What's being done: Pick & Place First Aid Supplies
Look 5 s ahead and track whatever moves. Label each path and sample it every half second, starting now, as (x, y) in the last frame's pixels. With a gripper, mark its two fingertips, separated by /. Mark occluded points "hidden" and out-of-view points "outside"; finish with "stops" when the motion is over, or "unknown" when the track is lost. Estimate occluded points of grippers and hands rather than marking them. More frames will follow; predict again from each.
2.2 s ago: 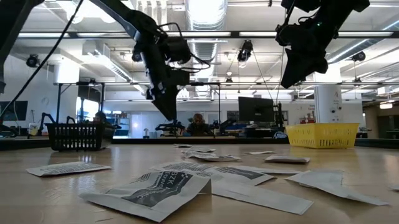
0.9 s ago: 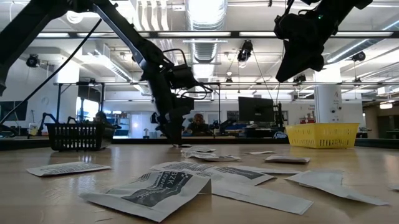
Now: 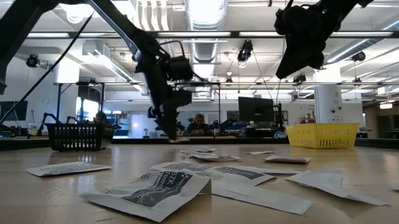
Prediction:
white printed wipe packet: (179, 141) (191, 126) (207, 111) (223, 96) (241, 75) (253, 57) (252, 55) (253, 52) (256, 54) (256, 55) (260, 60)
robot's left gripper: (172, 138)/(172, 138) (185, 122)/(185, 122) (201, 110)/(201, 110) (216, 97)/(216, 97) (234, 77)/(234, 77) (245, 62)/(245, 62) (244, 60)/(244, 60) (245, 56)/(245, 56) stops
robot's right gripper: (278, 77)/(279, 78) (273, 73)/(273, 75) (276, 95)/(276, 96) (278, 82)/(277, 83) (265, 64)/(266, 66) (264, 28)/(270, 37) (260, 33)/(266, 42) (260, 45)/(264, 50) (262, 49)/(262, 49) stops

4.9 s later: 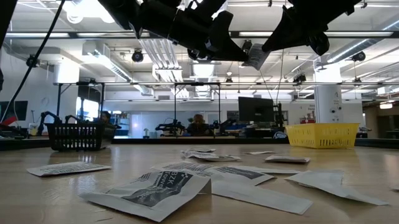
white printed wipe packet: (256, 57) (275, 72) (293, 87) (311, 101) (321, 114) (317, 116) hidden hidden hidden hidden hidden
robot's left gripper: (244, 58)/(246, 57) (233, 67)/(238, 67) (208, 62)/(212, 63) (186, 73)/(188, 73) (176, 76)/(177, 76) (175, 78)/(176, 78) (174, 78)/(175, 77) (159, 78)/(158, 77) (153, 76)/(150, 73) (130, 86)/(125, 83) (112, 97)/(106, 95)
robot's right gripper: (263, 51)/(263, 51) (271, 59)/(271, 59) (299, 80)/(299, 80) (313, 93)/(313, 93) (325, 109)/(325, 109) (316, 110)/(316, 110) (316, 110)/(319, 110) (302, 90)/(305, 92) (293, 76)/(294, 78) (280, 54)/(279, 56) (273, 42)/(271, 42)

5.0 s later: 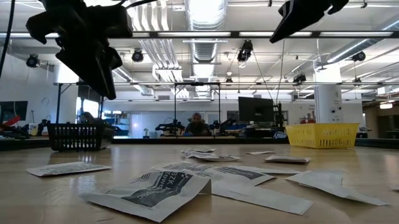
long wrapped adhesive bandage: (259, 152) (259, 152) (259, 152) (259, 152) (259, 152) (260, 152) (260, 152) (262, 153) (264, 146) (247, 110) (223, 66)
robot's left gripper: (112, 97)/(106, 95) (112, 97)/(107, 95) (112, 98)/(106, 95) (104, 101)/(97, 100) (93, 101)/(84, 100) (91, 102)/(82, 100) (92, 101)/(83, 100) (91, 102)/(82, 101) (92, 102)/(82, 101) (115, 91)/(107, 90) (156, 52)/(150, 48)
robot's right gripper: (273, 42)/(271, 42) (274, 51)/(273, 50) (274, 73)/(270, 74) (270, 106)/(266, 106) (257, 126)/(254, 125) (252, 152)/(250, 148) (251, 155)/(250, 151) (252, 157)/(251, 157) (253, 146)/(253, 146) (240, 103)/(240, 103) (218, 59)/(217, 59)

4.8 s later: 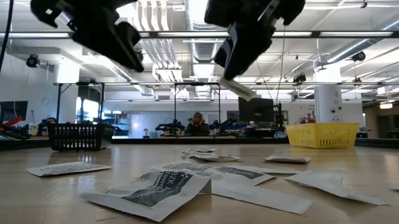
long wrapped adhesive bandage: (238, 89) (201, 31) (189, 16) (184, 8) (182, 6) (176, 12) (156, 39) (127, 49) (107, 58) (94, 84) (85, 113)
robot's left gripper: (141, 69)/(134, 67) (169, 44)/(163, 40) (181, 28)/(175, 22) (184, 12)/(176, 4) (183, 6)/(180, 2) (180, 8)/(179, 8) (159, 43)/(159, 43) (128, 51)/(128, 51) (106, 60)/(106, 60) (93, 88)/(93, 88) (87, 114)/(87, 114)
robot's right gripper: (227, 78)/(227, 78) (196, 12)/(195, 12) outside outside outside outside (191, 11)/(185, 21) (213, 21)/(206, 30) (221, 32)/(215, 39) (226, 52)/(222, 57) (225, 51)/(221, 56)

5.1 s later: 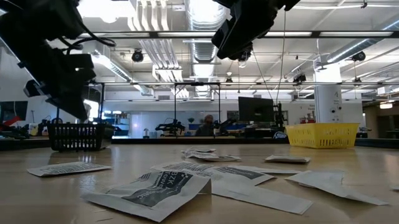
robot's left gripper: (85, 117)/(85, 117) (85, 117)/(87, 117) (82, 115)/(90, 116) (99, 87)/(104, 87) (120, 83)/(120, 81) (125, 81)/(123, 79) (106, 78)/(101, 75) (91, 73)/(84, 68) (91, 72)/(85, 67) (89, 77)/(82, 73) (86, 84)/(79, 81)
robot's right gripper: (224, 51)/(221, 55) (223, 52)/(220, 56) (230, 69)/(226, 72) (228, 72)/(226, 75) (274, 82)/(271, 85) (310, 60)/(305, 64) (317, 22)/(312, 28) (317, 52)/(313, 56) (313, 110)/(309, 111) (300, 139)/(293, 137) (293, 156)/(286, 152)

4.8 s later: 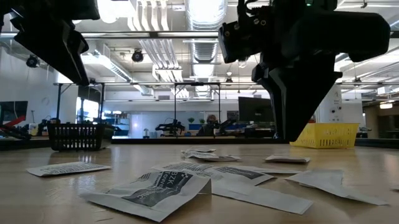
small white sachet: (287, 159) (287, 159) (285, 159) (281, 144) (274, 101) (274, 89) (289, 98) (306, 114) (312, 121) hidden hidden
robot's left gripper: (86, 84)/(79, 81) (86, 84)/(79, 81) (85, 85)/(78, 83) (84, 86)/(78, 84) (84, 86)/(78, 84) (85, 86)/(78, 83) (84, 86)/(78, 84) (86, 86)/(79, 83) (92, 82)/(87, 78) (118, 64)/(116, 63) (132, 61)/(133, 60)
robot's right gripper: (290, 140)/(284, 137) (293, 167)/(288, 162) (290, 168)/(289, 167) (287, 144)/(287, 144) (278, 92)/(278, 92) (275, 81)/(275, 81) (290, 97)/(290, 97) (306, 109)/(306, 109) (313, 121)/(313, 121) (313, 124)/(314, 123) (295, 108)/(298, 107)

